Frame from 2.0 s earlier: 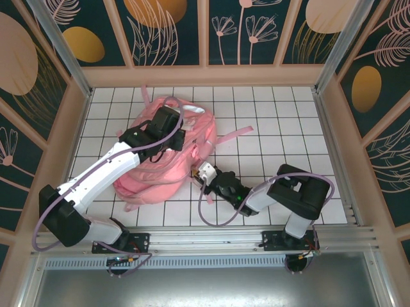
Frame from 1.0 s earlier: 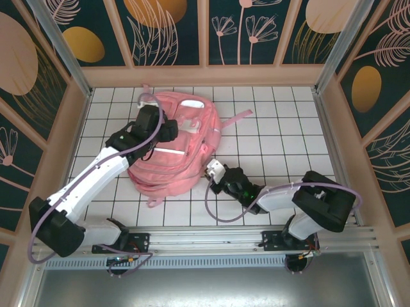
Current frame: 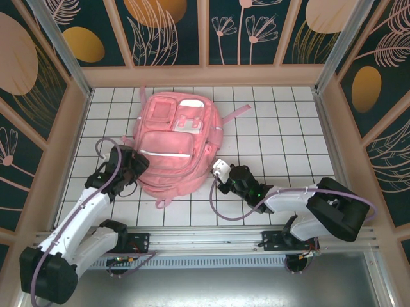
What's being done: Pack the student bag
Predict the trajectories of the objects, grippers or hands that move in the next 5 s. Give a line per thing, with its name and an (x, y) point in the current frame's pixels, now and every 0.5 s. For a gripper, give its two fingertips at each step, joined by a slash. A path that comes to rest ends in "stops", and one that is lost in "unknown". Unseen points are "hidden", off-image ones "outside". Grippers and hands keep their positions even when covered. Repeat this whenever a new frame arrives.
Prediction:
pink backpack: (177, 144) (177, 144) (177, 145) (178, 144) (186, 133) (188, 132) (187, 133) stops
robot's left gripper: (135, 171)/(144, 162) (146, 187)/(149, 181) (148, 184)/(148, 183) (148, 183)/(148, 182) (171, 175)/(179, 169) (160, 172)/(169, 167) (165, 174)/(166, 173) (163, 173)/(163, 173) (160, 171)/(167, 167) (161, 176)/(169, 173) (165, 186)/(174, 185)
robot's right gripper: (216, 171)/(216, 171) (215, 172)/(215, 172) (207, 183)/(207, 183) (187, 191)/(187, 191) (212, 164)/(213, 164) (223, 166)/(223, 166) (210, 181)/(210, 181) (186, 186)/(186, 186) (178, 188)/(178, 188) (172, 201)/(176, 191) (194, 166)/(200, 159)

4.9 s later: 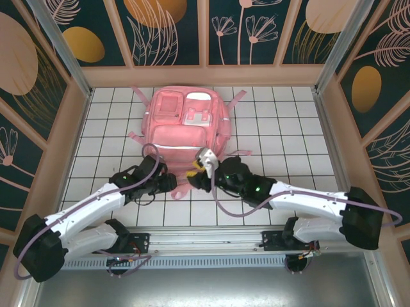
pink backpack: (185, 136) (185, 136) (185, 136) (186, 136) (186, 136) (186, 136) (186, 136) (187, 134) (192, 133) (194, 131) (201, 129)
robot's left gripper: (165, 183)/(174, 182) (167, 189)/(175, 188) (173, 187)/(175, 187) (174, 185)/(175, 185) (172, 184)/(173, 184) (172, 182)/(174, 182) (172, 182)/(173, 182) (169, 180)/(171, 180) (173, 176)/(175, 176) (176, 175)/(177, 175) (202, 170)/(203, 170)
robot's right gripper: (187, 173)/(193, 165) (201, 168)/(208, 162) (205, 167)/(209, 163) (198, 163)/(206, 159) (201, 159)/(209, 162) (199, 166)/(207, 171) (200, 171)/(200, 171) (205, 168)/(205, 168) (220, 163)/(220, 163) (229, 157)/(238, 162) (220, 159)/(227, 167)

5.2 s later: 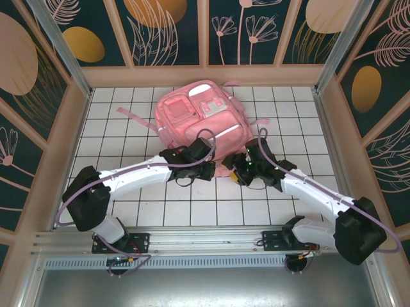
pink backpack: (204, 128) (204, 128) (204, 128) (205, 127) (205, 126) (207, 125) (206, 126) (202, 130) (194, 137) (188, 143) (187, 143)
robot's left gripper: (211, 171)/(212, 172) (213, 173)/(214, 173) (211, 171)/(212, 171) (206, 169)/(206, 170) (202, 166)/(203, 166) (183, 161)/(184, 161) (176, 157)/(179, 157) (146, 140)/(171, 136) (127, 129)/(152, 120) (137, 122)/(162, 118) (100, 146)/(122, 137)
robot's right gripper: (223, 165)/(230, 175) (221, 162)/(226, 171) (224, 164)/(225, 165) (227, 163)/(227, 163) (232, 160)/(232, 161) (236, 158)/(236, 159) (236, 159)/(236, 159) (219, 170)/(219, 170) (176, 187)/(181, 186) (183, 162)/(202, 153) (254, 122)/(278, 120)

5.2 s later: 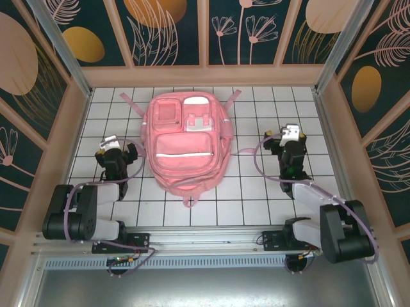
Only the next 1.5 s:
robot's left gripper: (105, 150)/(127, 143) (110, 142)/(133, 138) stops
robot's right gripper: (271, 132)/(295, 133) (276, 144)/(298, 147) (278, 136)/(299, 138) (277, 136)/(298, 139)

